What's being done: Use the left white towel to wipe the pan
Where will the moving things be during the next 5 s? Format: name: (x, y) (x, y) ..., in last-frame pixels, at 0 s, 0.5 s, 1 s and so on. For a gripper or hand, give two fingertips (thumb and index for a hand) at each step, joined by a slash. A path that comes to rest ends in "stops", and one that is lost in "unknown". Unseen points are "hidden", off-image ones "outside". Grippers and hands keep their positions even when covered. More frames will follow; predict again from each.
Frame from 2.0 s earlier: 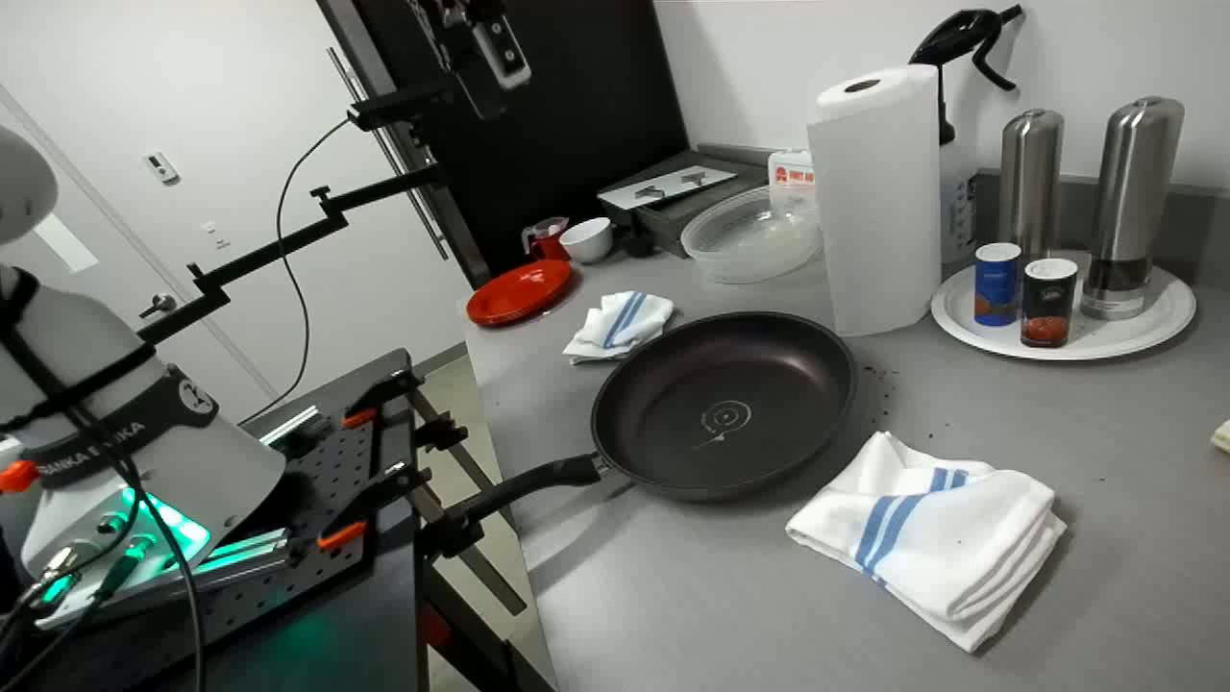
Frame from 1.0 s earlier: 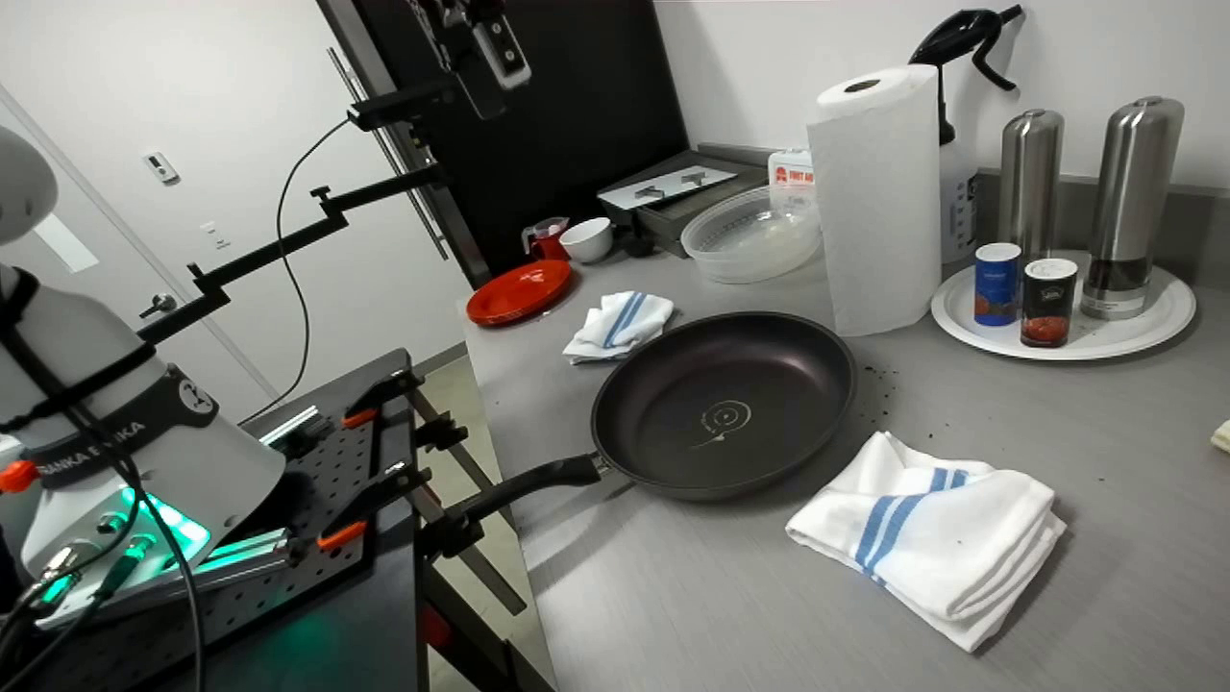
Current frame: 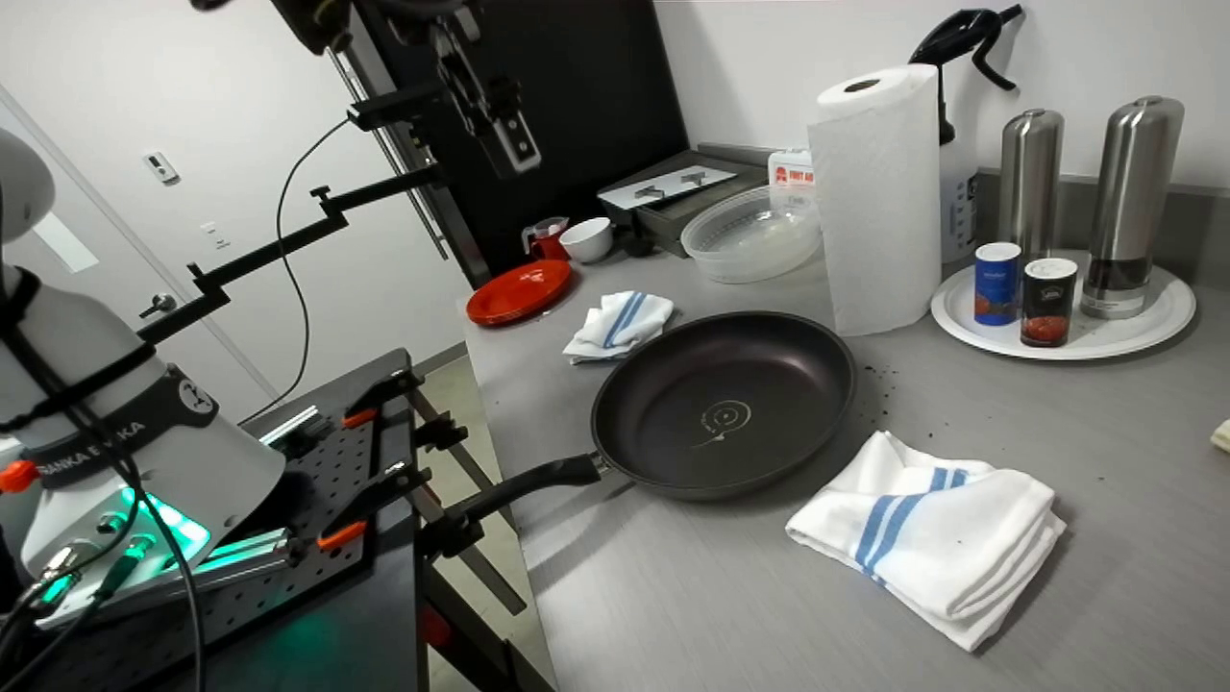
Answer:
white towel with blue stripes: (619, 325) (619, 325) (619, 325) (619, 325) (619, 325) (619, 325) (619, 325) (620, 326) (628, 326) (650, 291) (678, 235)
human hand: outside outside (146, 319)/(165, 327) (161, 335)/(180, 344) (174, 343)/(193, 359) (183, 348)/(200, 365) (183, 355)/(201, 369) (178, 361)/(196, 375) outside outside outside
gripper: (535, 169)/(517, 177) (520, 260)/(502, 251) (536, 290)/(520, 273) (586, 299)/(568, 280) (615, 317)/(596, 297) (620, 334)/(601, 313) (622, 343)/(608, 328) (620, 335)/(617, 331) (622, 334)/(619, 331) (646, 307)/(644, 305) (671, 238)/(668, 236)

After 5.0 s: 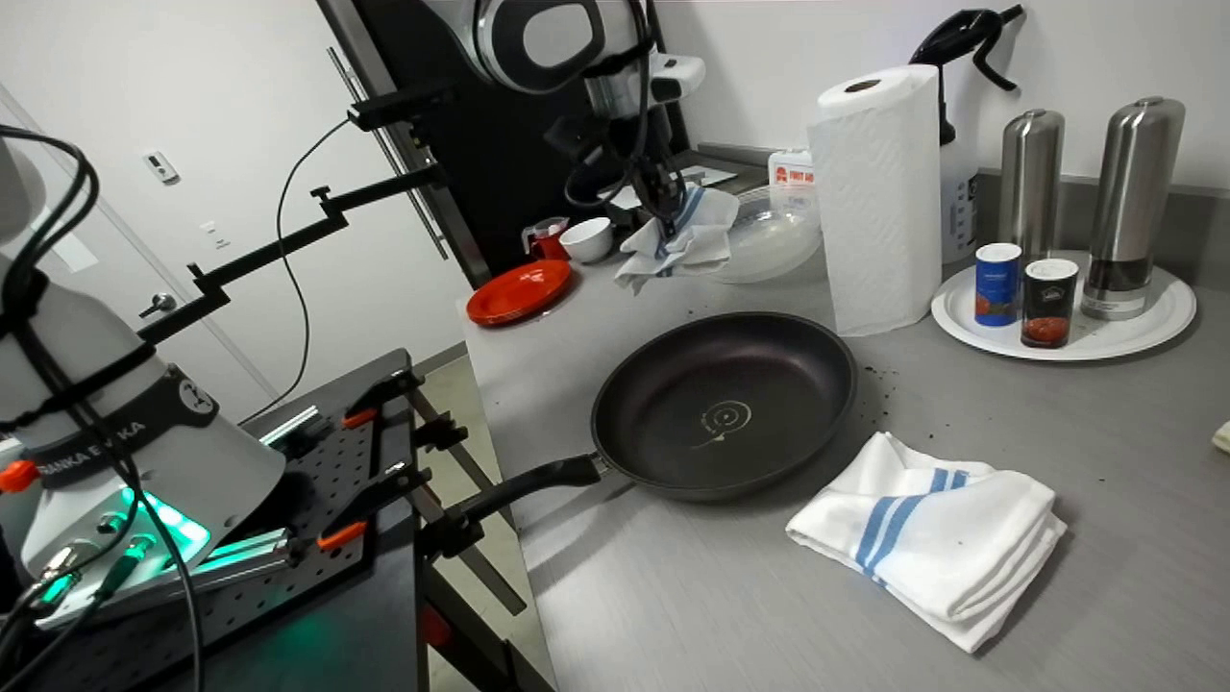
white towel with blue stripes: (678, 235) (668, 236) (642, 281) (639, 326) (657, 347) (681, 362) (690, 375) (717, 397) (756, 408) (793, 365) (831, 323)
gripper: (671, 238)/(668, 236) (664, 237)/(661, 234) (633, 278)/(631, 274) (627, 323)/(625, 318) (651, 347)/(649, 342) (675, 364)/(673, 359) (682, 378)/(679, 373) (701, 400)/(698, 395) (752, 422)/(748, 418) (782, 397)/(778, 394) (827, 327)/(822, 325)

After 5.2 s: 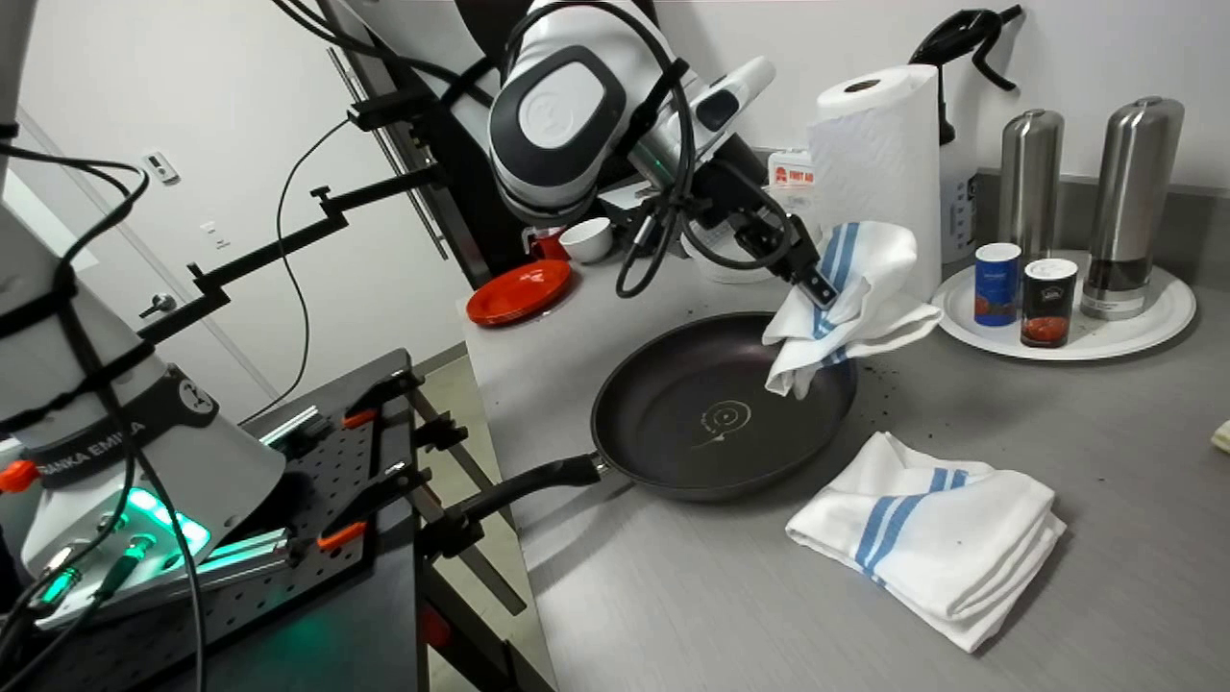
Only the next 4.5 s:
white towel with blue stripes: (846, 306) (729, 271) (613, 237) (583, 265) (566, 303) (564, 325) (578, 329) (593, 333) stops
gripper: (830, 300)/(826, 300) (734, 236)/(730, 234) (605, 227)/(602, 225) (560, 268)/(557, 266) (555, 312)/(552, 309) (565, 321)/(562, 319) (591, 322)/(588, 320) (607, 327)/(594, 318) (596, 330)/(569, 317) (604, 293)/(574, 283)

